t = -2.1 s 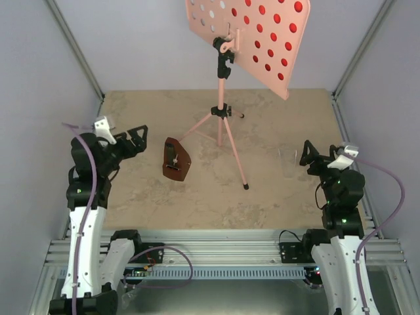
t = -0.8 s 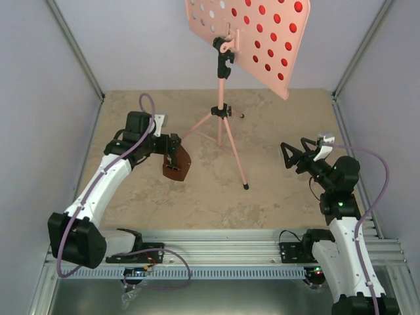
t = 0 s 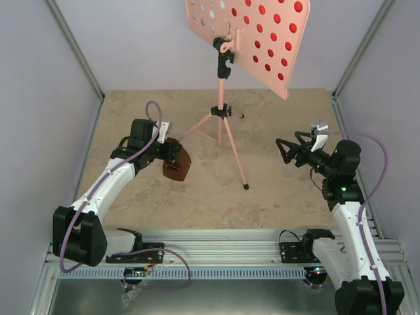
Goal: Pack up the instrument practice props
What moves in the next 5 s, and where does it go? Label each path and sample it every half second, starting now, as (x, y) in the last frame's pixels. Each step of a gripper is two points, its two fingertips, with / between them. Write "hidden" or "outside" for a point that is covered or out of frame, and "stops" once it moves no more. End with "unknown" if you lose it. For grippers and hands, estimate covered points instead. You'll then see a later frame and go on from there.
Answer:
brown wooden metronome: (177, 160) (187, 169) (197, 178) (208, 188) (217, 196) stops
robot's left gripper: (167, 144)/(181, 147) (172, 145)/(184, 148) (185, 153)/(196, 159) (207, 170)/(216, 180) (218, 177)/(226, 190) (209, 162)/(225, 183) (164, 116)/(190, 122) (154, 123)/(181, 127) stops
robot's right gripper: (277, 141)/(295, 133) (278, 142)/(296, 134) (277, 148)/(294, 141) (275, 151)/(291, 146) (271, 155)/(287, 150) (267, 157)/(283, 152) (242, 180)/(254, 166) (221, 190)/(235, 178) (215, 188)/(231, 176) (211, 186)/(227, 175) (213, 186)/(227, 177)

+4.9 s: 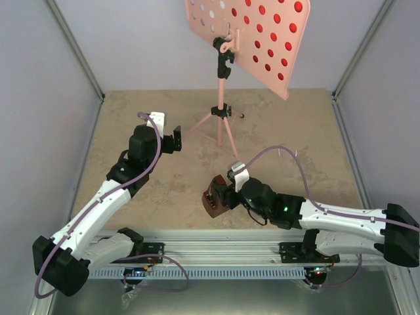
robot's right gripper: (213, 186)/(227, 176) (214, 186)/(225, 177) (216, 188)/(226, 177) (217, 188)/(230, 178) (215, 185)/(226, 176) (215, 193)/(222, 181) (218, 198)/(232, 176) (219, 204)/(232, 180) (212, 202)/(227, 179) (210, 200)/(226, 178) (210, 198)/(226, 177)

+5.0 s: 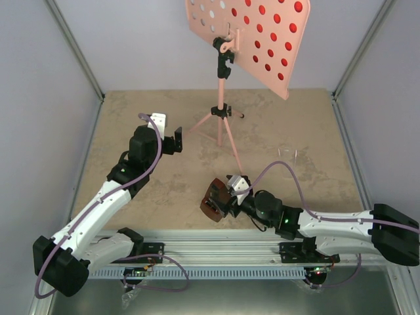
robot's left gripper: (154, 125)/(181, 128) (154, 125)/(181, 128) (154, 125)/(181, 128) (154, 125)/(181, 128) (154, 125)/(181, 128) (154, 125)/(181, 128) (154, 125)/(181, 128) (154, 125)/(181, 128) (156, 125)/(182, 129) (160, 125)/(185, 131) (210, 152)/(223, 167)
robot's right gripper: (210, 197)/(227, 177) (209, 194)/(227, 175) (210, 192)/(226, 176) (213, 193)/(228, 178) (215, 193)/(229, 179) (216, 193)/(230, 180) (217, 192)/(230, 180) stops

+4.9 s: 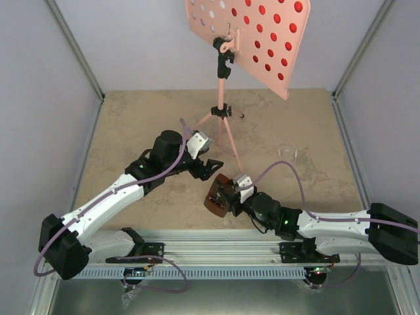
robot's left gripper: (208, 149)/(222, 163) (217, 163)/(224, 172) (220, 169)/(224, 175) (221, 171)/(224, 175) (221, 171)/(224, 175) (221, 171)/(224, 175) (216, 163)/(224, 174) (205, 149)/(219, 165) (205, 179)/(216, 187) (207, 185)/(217, 193) (211, 185)/(221, 194)
robot's right gripper: (218, 190)/(230, 181) (219, 190)/(230, 181) (219, 190)/(231, 181) (218, 189)/(229, 180) (217, 189)/(229, 179) (215, 189)/(229, 178) (211, 198)/(229, 179) (224, 189)/(243, 171) (248, 172)/(269, 167) (248, 175)/(267, 172) (246, 176)/(265, 172)

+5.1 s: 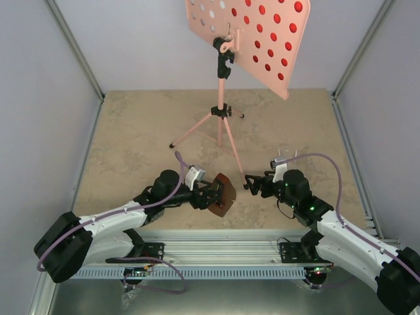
brown wooden metronome: (220, 196) (222, 196) (222, 196) (222, 196) (222, 196) (221, 194) (219, 191) (216, 188) stops
robot's left gripper: (212, 185)/(221, 194) (213, 185)/(221, 193) (208, 186)/(218, 195) (200, 193)/(211, 198) (202, 195)/(212, 199) (207, 194)/(216, 198) (207, 197)/(215, 201) (207, 198)/(216, 203) (193, 164)/(206, 172) (181, 121)/(202, 125) (156, 129)/(182, 132)
robot's right gripper: (246, 176)/(265, 173) (246, 177)/(265, 174) (246, 178)/(265, 175) (245, 200)/(255, 199) (241, 201)/(247, 200) (235, 196)/(239, 196) (230, 193)/(235, 192) (228, 187)/(233, 185) (252, 167)/(266, 164) (278, 163)/(293, 168) (285, 162)/(299, 168)

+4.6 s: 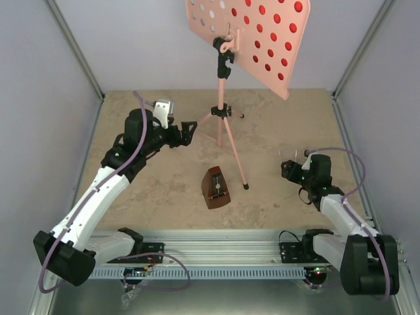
clear plastic metronome cover: (288, 163) (288, 163) (288, 163) (288, 163) (288, 163) (287, 161) (285, 151) (273, 160) (256, 188) (241, 214) (236, 220)
robot's left gripper: (173, 119)/(196, 123) (154, 129)/(180, 131) (153, 128)/(179, 131) (152, 128)/(178, 130) (152, 128)/(178, 130) (151, 128)/(178, 130) (150, 128)/(176, 130) (153, 128)/(179, 131) (178, 133)/(197, 143) (231, 185)/(234, 201) (238, 211)/(237, 219)
robot's right gripper: (282, 164)/(297, 170) (286, 163)/(300, 169) (286, 167)/(296, 172) (287, 169)/(295, 173) (288, 171)/(293, 173) (290, 172)/(291, 172) (294, 165)/(294, 165) (269, 175)/(270, 175) (260, 206)/(260, 206) (253, 221)/(253, 221) (245, 224)/(245, 224)

